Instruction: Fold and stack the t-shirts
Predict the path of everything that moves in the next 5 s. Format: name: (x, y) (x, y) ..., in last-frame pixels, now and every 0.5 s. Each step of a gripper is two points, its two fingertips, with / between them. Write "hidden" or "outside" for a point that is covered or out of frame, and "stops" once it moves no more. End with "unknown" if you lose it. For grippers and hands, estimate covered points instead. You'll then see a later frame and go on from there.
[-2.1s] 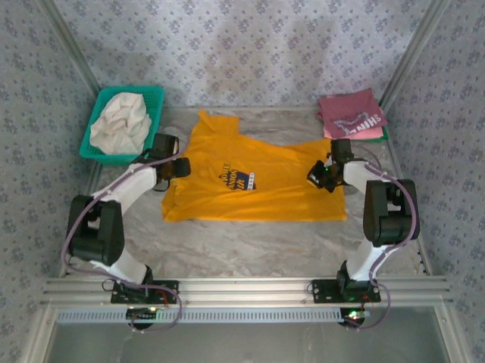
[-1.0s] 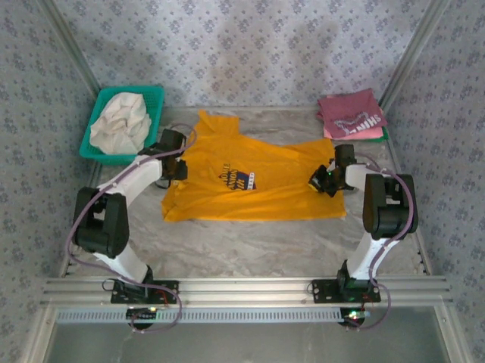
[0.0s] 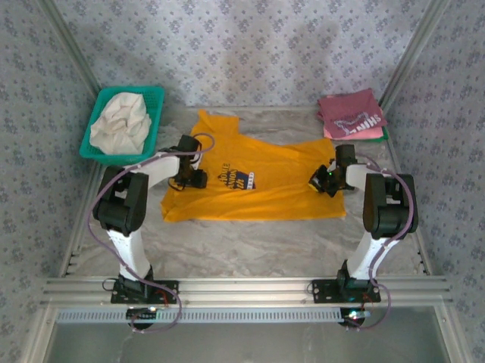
robot's left gripper: (190, 184)/(201, 185) (191, 173)/(193, 173) (183, 167)/(199, 168) (195, 166)/(208, 167) (196, 165)/(199, 165) (181, 161)/(196, 162) (189, 183)/(198, 183) (191, 178)/(191, 178) (190, 170)/(194, 171) (174, 164)/(190, 164) (195, 162)/(214, 165)
robot's right gripper: (310, 185)/(310, 185) (310, 185)/(310, 185) (310, 185)/(311, 185) (310, 185)/(311, 185) (310, 185)/(310, 185) (310, 185)/(310, 185) (310, 185)/(311, 185) (312, 184)/(312, 185) (312, 185)/(312, 185) (311, 185)/(311, 186) (289, 171)/(290, 172)

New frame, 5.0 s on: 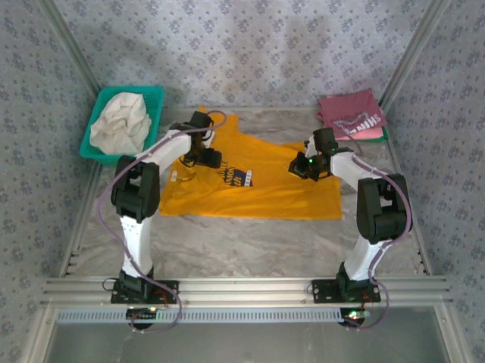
robot's left gripper: (196, 162)/(214, 165) (209, 165)/(215, 167) (207, 162)/(210, 163) (216, 150)/(224, 153) (192, 158)/(209, 163) (165, 194)/(182, 192) (163, 205)/(175, 201) (168, 184)/(180, 182) (172, 195)/(183, 193) (175, 193)/(179, 193) (174, 193)/(174, 193)
robot's right gripper: (289, 171)/(290, 172) (290, 171)/(292, 172) (294, 174)/(296, 174) (297, 177)/(299, 178) (299, 177)/(301, 178) (320, 186)/(323, 188) (318, 200)/(319, 202) stops

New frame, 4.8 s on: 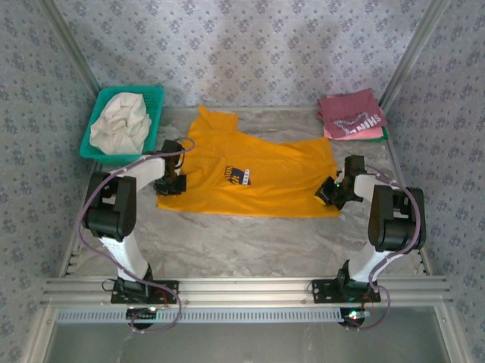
orange t-shirt: (245, 172) (249, 175) (252, 178) (252, 178) (251, 188) (251, 203) stops
robot's left gripper: (175, 193)/(175, 193) (171, 194)/(171, 194) (160, 193)/(178, 191) (190, 194)/(191, 194) (193, 206)/(193, 206) (176, 230)/(181, 228) (186, 122)/(200, 119) (191, 132)/(205, 130) (196, 139)/(202, 138) (201, 133)/(201, 133) (202, 132)/(202, 132)
robot's right gripper: (316, 197)/(317, 198) (323, 201)/(323, 202) (319, 195)/(324, 200) (299, 197)/(300, 198) (297, 205)/(297, 205) (306, 220)/(307, 221) (311, 150)/(317, 155) (305, 145)/(312, 150) (308, 145)/(313, 149) (326, 155)/(333, 160) (332, 153)/(341, 159)

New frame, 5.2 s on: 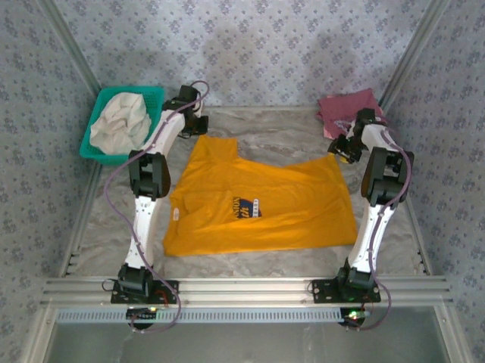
orange t-shirt: (252, 204) (252, 204) (249, 190) (248, 178) (249, 178) (249, 181) (249, 185) (249, 189) stops
robot's left gripper: (202, 132)/(202, 132) (202, 132)/(202, 132) (199, 115)/(199, 115) (197, 101)/(197, 101) (188, 126)/(188, 126) (175, 128)/(175, 128) (166, 146)/(166, 146) (158, 172)/(164, 172) (166, 165)/(184, 166) (168, 166)/(187, 166) (169, 164)/(183, 163)
robot's right gripper: (331, 153)/(340, 159) (328, 154)/(333, 156) (329, 149)/(329, 150) (331, 129)/(331, 130) (334, 130)/(334, 131) (338, 133)/(338, 133) (341, 146)/(342, 146) (340, 169)/(342, 172) (337, 152)/(344, 158) (330, 159)/(339, 167) (326, 165)/(329, 169)

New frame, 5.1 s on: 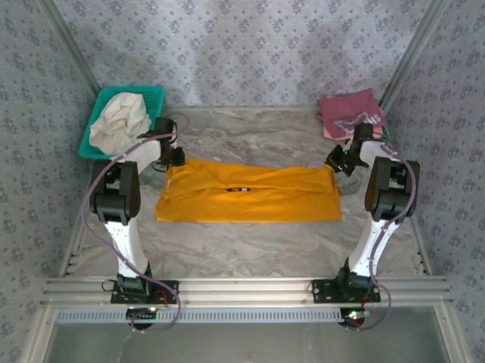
robot's left gripper: (174, 163)/(180, 162) (173, 160)/(173, 160) (163, 159)/(180, 156) (185, 141)/(199, 143) (197, 154)/(207, 156) (198, 159)/(208, 161) (202, 162)/(204, 162) (200, 161)/(200, 161) (203, 180)/(206, 180) (202, 174)/(216, 174) (188, 181)/(191, 180)
robot's right gripper: (326, 166)/(327, 166) (338, 162)/(338, 162) (338, 153)/(343, 164) (325, 144)/(334, 153) (325, 153)/(333, 161) (324, 155)/(333, 163) (327, 162)/(335, 170) (326, 162)/(335, 170) (324, 164)/(332, 173) (326, 158)/(334, 166) (314, 160)/(314, 160)

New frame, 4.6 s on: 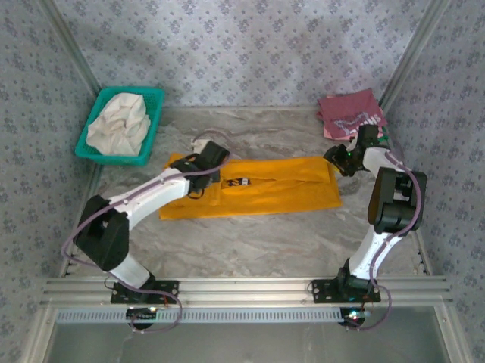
orange t-shirt: (247, 187) (247, 187) (251, 186) (254, 185) (256, 183) (253, 181) (250, 180) stops
robot's left gripper: (195, 169)/(211, 168) (186, 183)/(189, 182) (191, 170)/(193, 170) (210, 139)/(211, 139) (184, 146)/(188, 145) (206, 160)/(209, 159) (218, 143)/(221, 142) (221, 127)/(228, 126) (207, 150)/(217, 149) (227, 213)/(236, 215) (222, 225)/(229, 227)
robot's right gripper: (325, 159)/(333, 167) (312, 159)/(313, 159) (315, 176)/(315, 177) (301, 205)/(301, 205) (304, 165)/(304, 166) (303, 182)/(303, 183) (298, 202)/(299, 203) (279, 207)/(279, 207) (287, 212)/(295, 216) (286, 235)/(287, 236) (296, 240)/(296, 240)

